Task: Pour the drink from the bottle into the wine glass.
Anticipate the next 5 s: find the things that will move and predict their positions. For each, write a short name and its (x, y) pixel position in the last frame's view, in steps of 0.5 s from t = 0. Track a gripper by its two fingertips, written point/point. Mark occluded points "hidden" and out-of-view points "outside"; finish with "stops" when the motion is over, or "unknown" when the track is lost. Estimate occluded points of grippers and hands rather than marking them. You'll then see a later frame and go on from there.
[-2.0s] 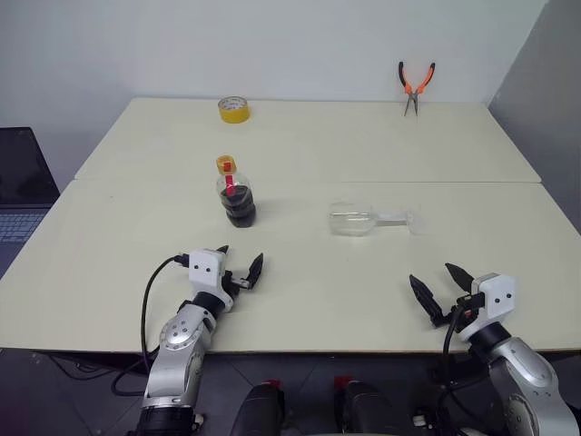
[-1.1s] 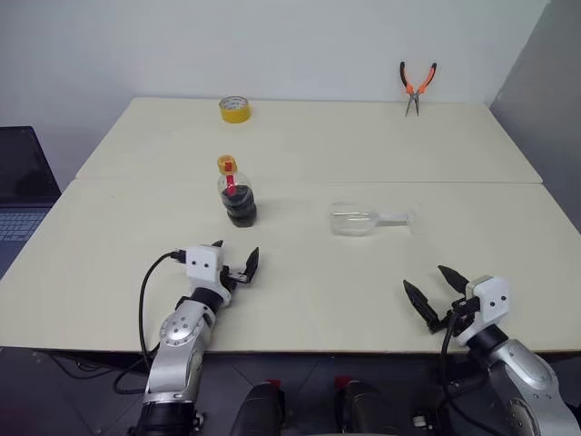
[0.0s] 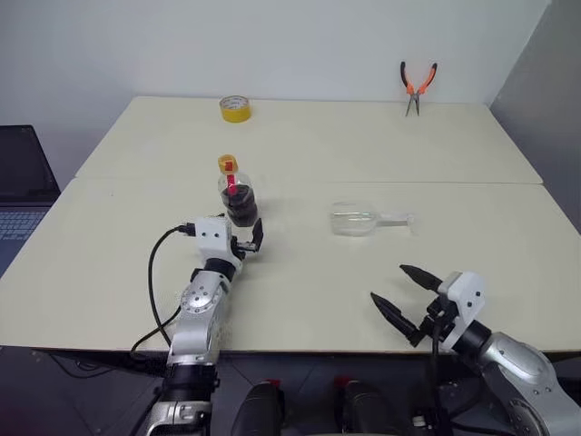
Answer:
clear bottle of dark drink: (237, 194) (237, 194) (237, 194) (237, 194) (238, 194) (243, 193) (257, 203) (277, 218) (273, 222) stops
yellow bottle cap with red tape: (227, 164) (227, 164) (227, 164) (227, 164) (229, 164) (235, 162) (251, 171) (277, 187) (274, 190) stops
left gripper: (224, 213)/(261, 218) (228, 205)/(264, 208) (224, 202)/(260, 205) (228, 195)/(263, 200) (230, 188)/(264, 193) (233, 188)/(261, 193) (247, 200)/(271, 206) (267, 216)/(288, 226) (263, 221)/(285, 230) stops
right gripper: (370, 292)/(399, 265) (362, 283)/(391, 255) (357, 276)/(387, 248) (355, 270)/(384, 241) (353, 267)/(383, 239) (350, 267)/(381, 239) (340, 243)/(373, 214) (313, 209)/(347, 181) (282, 200)/(317, 177) (262, 193)/(296, 176) (267, 191)/(286, 180)

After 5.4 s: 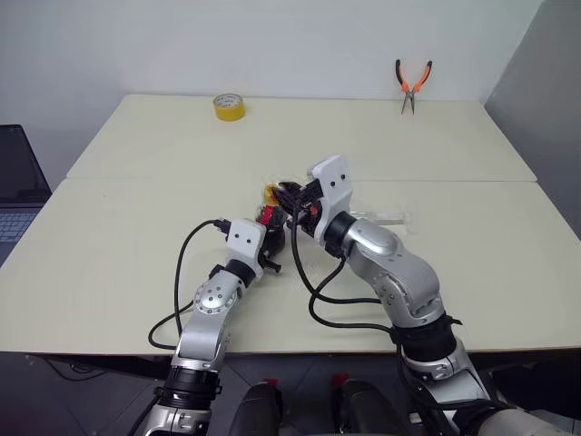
clear bottle of dark drink: (271, 224) (271, 224) (271, 224) (272, 228) (274, 232) (273, 232) (267, 229) (262, 226) (261, 225) (261, 225) (259, 234)
yellow bottle cap with red tape: (271, 193) (271, 193) (271, 193) (272, 196) (273, 200) (272, 200) (268, 197) (263, 194) (262, 194) (262, 194) (258, 203)
left gripper: (261, 224)/(283, 233) (261, 224)/(283, 233) (261, 224)/(283, 233) (264, 227)/(286, 237) (268, 229)/(289, 242) (266, 229)/(288, 242) (258, 228)/(281, 238) (250, 226)/(274, 234) (249, 226)/(272, 233) (249, 226)/(272, 233) (251, 233)/(273, 245)
right gripper: (271, 190)/(279, 183) (262, 195)/(287, 181) (261, 198)/(288, 183) (264, 202)/(284, 187) (267, 206)/(280, 191) (265, 209)/(282, 193) (256, 206)/(280, 189) (248, 203)/(278, 185) (248, 201)/(280, 184) (253, 198)/(269, 188) (249, 209)/(264, 195)

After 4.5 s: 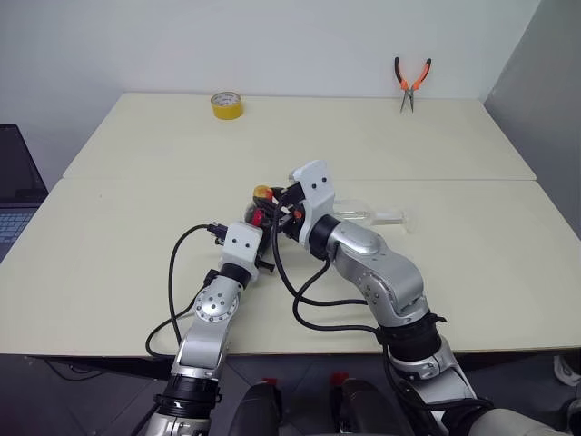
clear bottle of dark drink: (261, 225) (259, 234) (268, 243) (261, 232) (257, 228) (258, 228) (259, 228) (246, 222) (248, 222) (252, 223) (256, 224)
yellow bottle cap with red tape: (262, 194) (258, 203) (267, 211) (261, 202) (259, 198) (261, 199) (261, 198) (247, 193) (250, 193) (254, 194) (259, 194)
left gripper: (249, 226)/(272, 233) (251, 233)/(273, 245) (262, 240)/(282, 255) (251, 232)/(274, 243) (246, 228)/(270, 236) (247, 229)/(271, 237) (247, 229)/(271, 237) (234, 223)/(259, 230) (237, 224)/(261, 231) (241, 225)/(264, 232) (245, 225)/(269, 233)
right gripper: (253, 198)/(269, 188) (249, 209)/(264, 195) (262, 222)/(276, 206) (264, 213)/(291, 191) (255, 217)/(286, 185) (250, 212)/(283, 182) (251, 201)/(285, 177) (291, 193)/(327, 175) (266, 193)/(300, 169) (251, 192)/(286, 166) (244, 202)/(277, 171)

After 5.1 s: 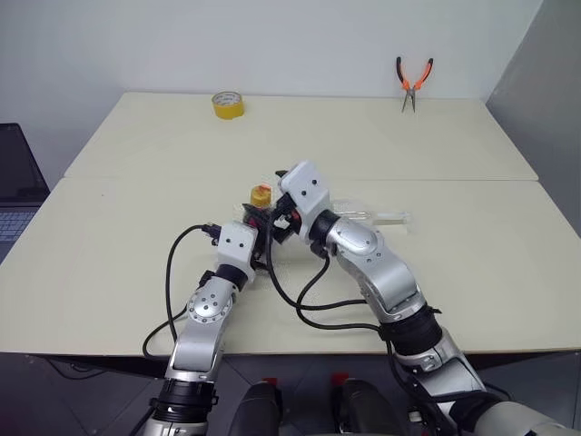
right gripper: (242, 204)/(275, 173) (246, 192)/(281, 164) (248, 194)/(281, 166) (295, 194)/(330, 175) (254, 208)/(283, 178) (246, 198)/(280, 170) (245, 200)/(278, 172) (248, 195)/(282, 168) (261, 196)/(295, 170) (296, 194)/(329, 173) (262, 194)/(297, 173)

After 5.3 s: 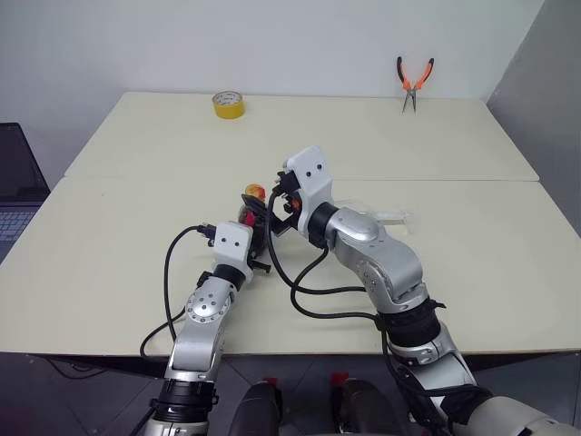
clear bottle of dark drink: (253, 223) (253, 223) (254, 223) (253, 223) (252, 220) (251, 216) (246, 210) (231, 203) (223, 187) (218, 183) (213, 182)
yellow bottle cap with red tape: (255, 193) (255, 193) (254, 191) (325, 183) (431, 231) (448, 272) (444, 278) hidden hidden hidden hidden
left gripper: (242, 225)/(266, 233) (242, 225)/(266, 233) (242, 225)/(267, 233) (241, 225)/(266, 232) (241, 221)/(266, 228) (239, 217)/(265, 223) (233, 211)/(260, 217) (218, 203)/(244, 208) (210, 188)/(236, 193) (203, 183)/(233, 187) (196, 181)/(231, 184)
right gripper: (241, 194)/(277, 173) (243, 196)/(268, 181) (245, 195)/(261, 186) (316, 187)/(332, 178) (421, 232)/(440, 228) (438, 271)/(457, 271) (416, 286)/(453, 275) (339, 267)/(366, 233) (310, 245)/(338, 212) (299, 240)/(328, 208) (293, 240)/(322, 207)

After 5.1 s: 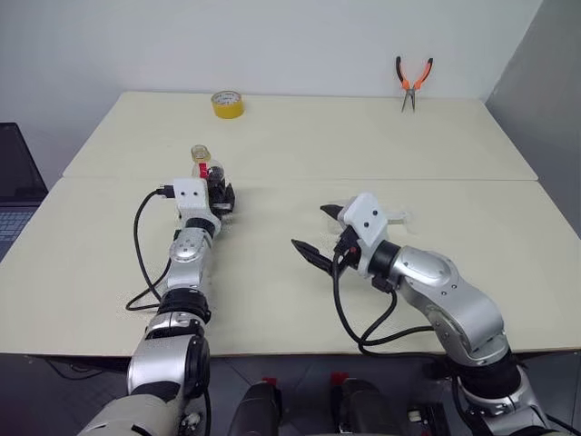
clear wine glass: (369, 219) (369, 219) (369, 219) (369, 219) (371, 207) (373, 194) (350, 189) (343, 197) (331, 203) (317, 207) (310, 209)
left gripper: (194, 181)/(231, 183) (182, 217)/(222, 219) (277, 224)/(309, 246) (297, 209)/(326, 234) (291, 212)/(319, 236) (284, 215)/(313, 238) (263, 218)/(289, 240) (259, 215)/(283, 241) (258, 206)/(281, 235) stops
right gripper: (291, 240)/(320, 207) (319, 258)/(347, 227) (381, 239)/(414, 208) (388, 224)/(399, 193) (390, 210)/(397, 189) (392, 196)/(396, 184) (357, 205)/(365, 200) (336, 216)/(347, 215) (322, 221)/(333, 220) (310, 226)/(321, 223) (303, 228)/(314, 225)

